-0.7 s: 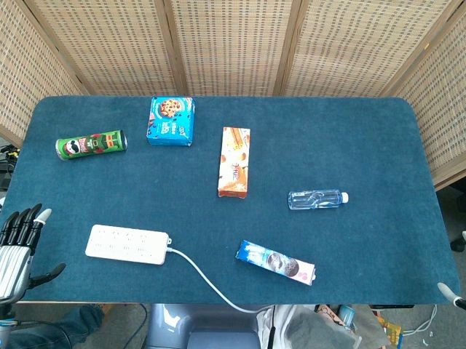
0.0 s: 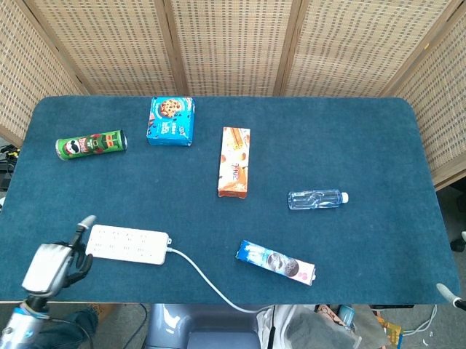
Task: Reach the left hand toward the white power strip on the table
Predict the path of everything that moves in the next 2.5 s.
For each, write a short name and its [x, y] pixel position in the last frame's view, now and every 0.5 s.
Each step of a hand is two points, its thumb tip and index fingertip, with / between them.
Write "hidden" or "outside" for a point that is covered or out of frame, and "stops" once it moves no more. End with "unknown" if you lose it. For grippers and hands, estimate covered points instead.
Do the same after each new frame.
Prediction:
left robot hand: [90, 255]/[94, 217] [120, 263]/[136, 242] [135, 263]/[151, 245] [136, 265]/[151, 248] [133, 260]/[148, 242] [106, 255]/[102, 213]

